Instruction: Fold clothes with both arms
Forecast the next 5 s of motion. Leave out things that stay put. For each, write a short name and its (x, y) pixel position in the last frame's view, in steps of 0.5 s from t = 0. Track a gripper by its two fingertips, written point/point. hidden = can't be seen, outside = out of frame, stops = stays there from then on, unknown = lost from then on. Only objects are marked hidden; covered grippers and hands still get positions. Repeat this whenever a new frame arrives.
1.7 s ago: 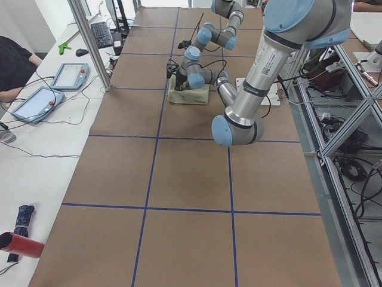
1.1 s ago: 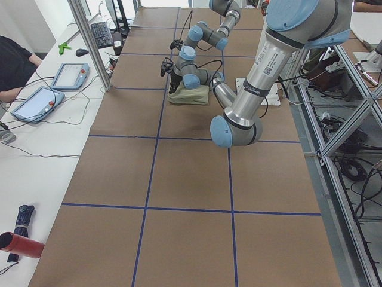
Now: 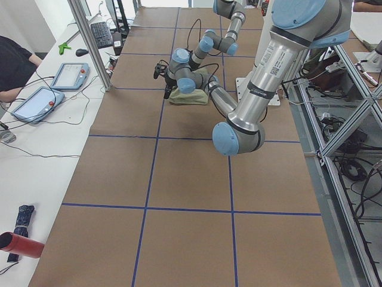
robot's left gripper: (165, 98)/(169, 87) (165, 98)/(169, 86) (166, 98)/(169, 86) (168, 97)/(170, 85) (178, 102)/(179, 91) (178, 107)/(179, 96) (168, 108)/(168, 98) (158, 109)/(158, 99) (160, 99)/(163, 89) (158, 108)/(166, 98) (156, 155)/(164, 140)
robot's right gripper: (182, 81)/(187, 74) (165, 74)/(171, 66) (157, 65)/(162, 57) (161, 69)/(167, 63) (168, 66)/(172, 59) (168, 63)/(171, 56) (168, 63)/(172, 56) (169, 63)/(172, 56) (168, 49)/(170, 42) (172, 12)/(170, 6) (188, 6)/outside

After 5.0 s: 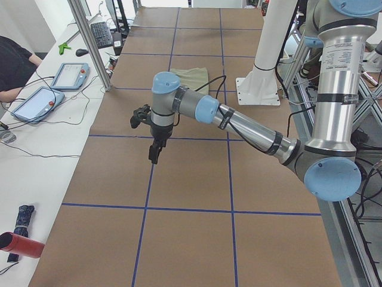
robot's left gripper: (155, 160)/(164, 145) (176, 198)/(180, 177) (180, 201)/(184, 180) (180, 204)/(185, 183) (183, 208)/(189, 187) (183, 206)/(189, 186) stops
robot's right gripper: (189, 6)/(188, 0) (193, 7)/(193, 2) (194, 8)/(194, 3) (195, 8)/(194, 2) (195, 7)/(194, 2) stops

